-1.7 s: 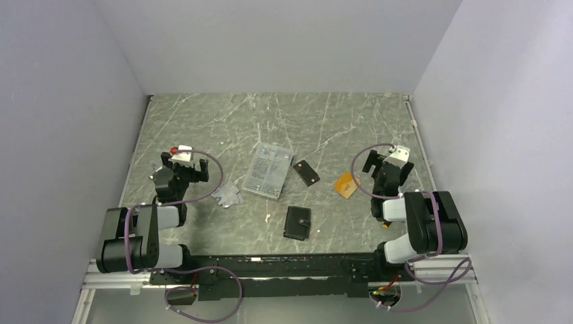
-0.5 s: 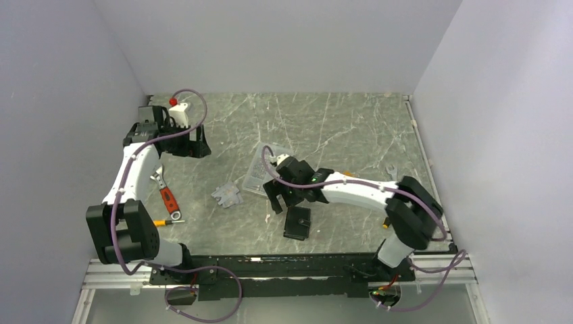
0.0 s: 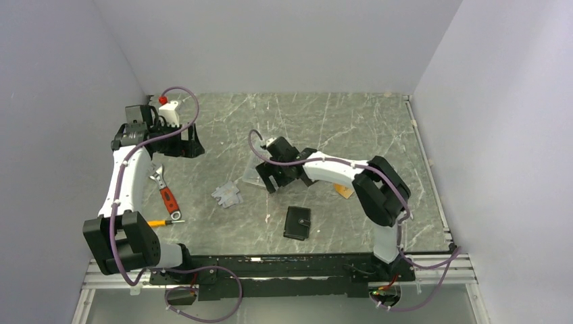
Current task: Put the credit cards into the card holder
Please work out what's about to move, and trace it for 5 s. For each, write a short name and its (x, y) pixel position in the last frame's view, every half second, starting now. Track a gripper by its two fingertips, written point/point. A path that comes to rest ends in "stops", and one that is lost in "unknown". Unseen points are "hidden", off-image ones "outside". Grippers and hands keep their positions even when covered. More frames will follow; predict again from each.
clear plastic organizer box: (266, 165) (253, 146) (253, 143) (254, 141) (247, 141) (219, 141) (209, 143) (206, 144) (187, 140) (173, 138) (167, 137)
robot's left gripper: (182, 148)/(203, 150) (180, 150)/(202, 153) (179, 150)/(201, 153) (178, 150)/(200, 153) (177, 150)/(199, 153) (178, 157)/(200, 160) (205, 150)/(225, 158) (213, 140)/(230, 150) (193, 136)/(205, 142) (171, 137)/(184, 140) (169, 134)/(193, 139)
robot's right gripper: (269, 189)/(288, 178) (253, 171)/(270, 159) (279, 136)/(298, 133) (279, 136)/(284, 136) (269, 140)/(272, 140) (234, 146)/(238, 147) (277, 136)/(284, 140) (277, 139)/(285, 140) (278, 152)/(285, 152) (278, 155)/(285, 155) (281, 165)/(296, 165)

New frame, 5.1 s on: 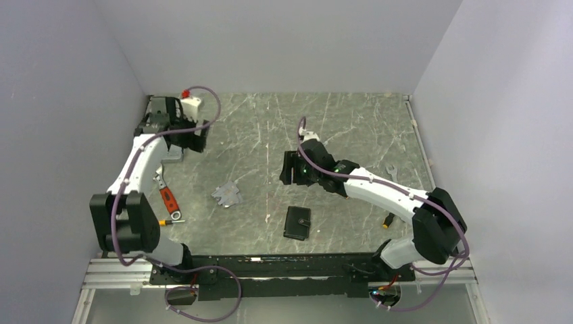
black card holder: (297, 223) (297, 223) (297, 223) (290, 219) (285, 217) (283, 214) (283, 212) (284, 210) (284, 209) (281, 176) (278, 171)
robot's left gripper: (182, 138)/(205, 146) (205, 179)/(223, 190) (225, 181)/(240, 197) (256, 199)/(270, 208) (269, 206)/(282, 212) (276, 206)/(285, 209) (279, 202)/(284, 204) (276, 204)/(280, 205) (278, 206)/(278, 206) (276, 171)/(276, 171) (273, 168)/(273, 168)
robot's right gripper: (281, 176)/(297, 175) (291, 216)/(312, 212) (298, 225)/(312, 222) (297, 221)/(302, 220) (294, 217)/(297, 217) (292, 215)/(295, 215) (291, 214)/(293, 214) (293, 211)/(295, 211) (292, 210)/(295, 211) (294, 171)/(310, 172) (283, 163)/(299, 161)

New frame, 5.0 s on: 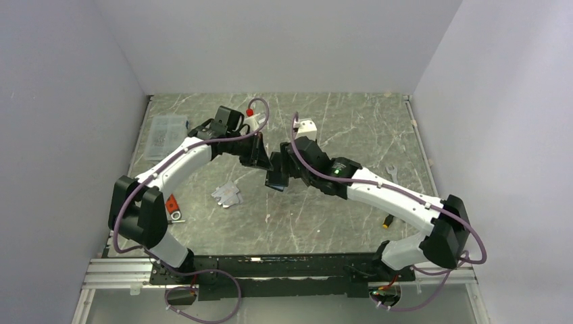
robot's right gripper: (283, 163)/(299, 160) (278, 170)/(291, 166) (272, 172)/(285, 167) (277, 169)/(284, 166) (277, 164)/(277, 164) (289, 157)/(290, 157) (295, 161)/(305, 159) (272, 166)/(288, 161) (272, 164)/(281, 161) (277, 168)/(288, 165) (278, 162)/(280, 161)

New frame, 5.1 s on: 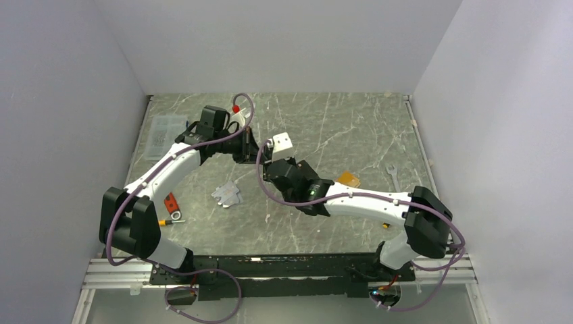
black card holder: (274, 165) hidden (276, 161) (279, 168) (283, 179) (291, 200) (291, 205) stops
robot's left gripper: (269, 162)/(269, 162) (268, 161)/(268, 161) (269, 159)/(269, 159) (269, 162)/(269, 162) (280, 180)/(280, 180) (287, 199)/(287, 199) (281, 204)/(284, 203) (270, 183)/(277, 187) (226, 165)/(234, 172) (208, 184)/(213, 195) (208, 185)/(212, 196)
robot's right gripper: (279, 161)/(279, 161) (279, 158)/(279, 158) (284, 154)/(284, 154) (298, 152)/(299, 152) (307, 168)/(322, 170) (311, 192)/(327, 193) (303, 200)/(320, 201) (290, 196)/(309, 195) (280, 177)/(300, 174) (258, 179)/(272, 179) (243, 178)/(254, 180)

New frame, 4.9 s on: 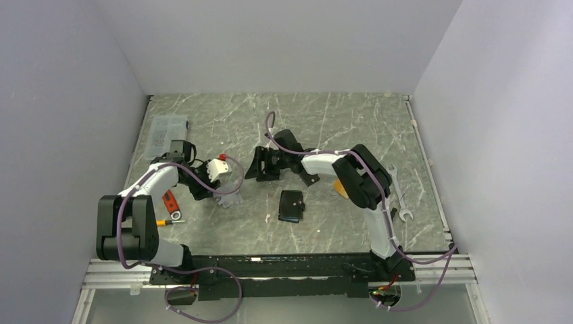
silver credit card: (227, 192) (227, 192) (227, 192) (228, 192) (230, 191) (234, 189) (238, 189) (242, 190) (245, 192) (252, 182) (259, 167)
robot's left gripper: (208, 184)/(212, 195) (207, 189)/(210, 200) (207, 188)/(211, 199) (209, 187)/(212, 197) (213, 185)/(216, 195) (209, 177)/(214, 189) (222, 163)/(228, 183) (238, 174)/(236, 189) (247, 185)/(246, 194) (253, 186)/(253, 186) (259, 167)/(259, 167)
robot's right gripper: (245, 177)/(256, 180) (235, 182)/(243, 184) (233, 185)/(239, 187) (235, 187)/(238, 189) (238, 188)/(240, 189) (245, 182)/(245, 182) (249, 177)/(250, 177) (253, 187)/(253, 187) (256, 180)/(256, 180) (260, 177)/(264, 171) (277, 174)/(282, 169)

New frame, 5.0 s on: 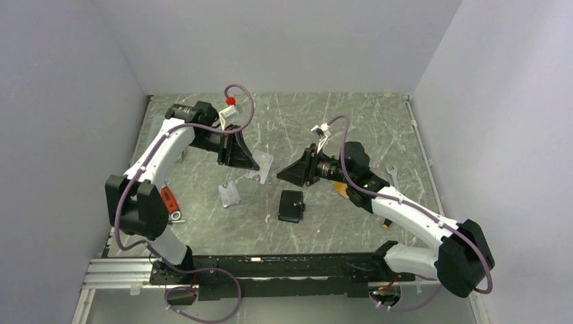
silver credit card: (259, 166) (260, 169) (261, 170) (261, 166) (261, 165) (273, 167) (285, 194) (299, 200) (309, 204) (311, 207) (311, 211)
robot's left gripper: (259, 167)/(259, 167) (262, 172)/(262, 172) (261, 168)/(261, 168) (261, 166)/(261, 166) (261, 165)/(261, 165) (264, 157)/(259, 167) (252, 174)/(264, 189) (270, 197)/(277, 215) (285, 205)/(288, 225) (283, 204)/(285, 224) (286, 204)/(289, 219)
robot's right gripper: (277, 174)/(282, 170) (266, 166)/(269, 161) (273, 169)/(279, 162) (270, 169)/(274, 162) (266, 165)/(266, 164) (275, 164)/(275, 164) (288, 192)/(288, 192) (302, 194)/(302, 194) (310, 198)/(311, 197) (316, 203)/(317, 203) (315, 211)/(315, 211)

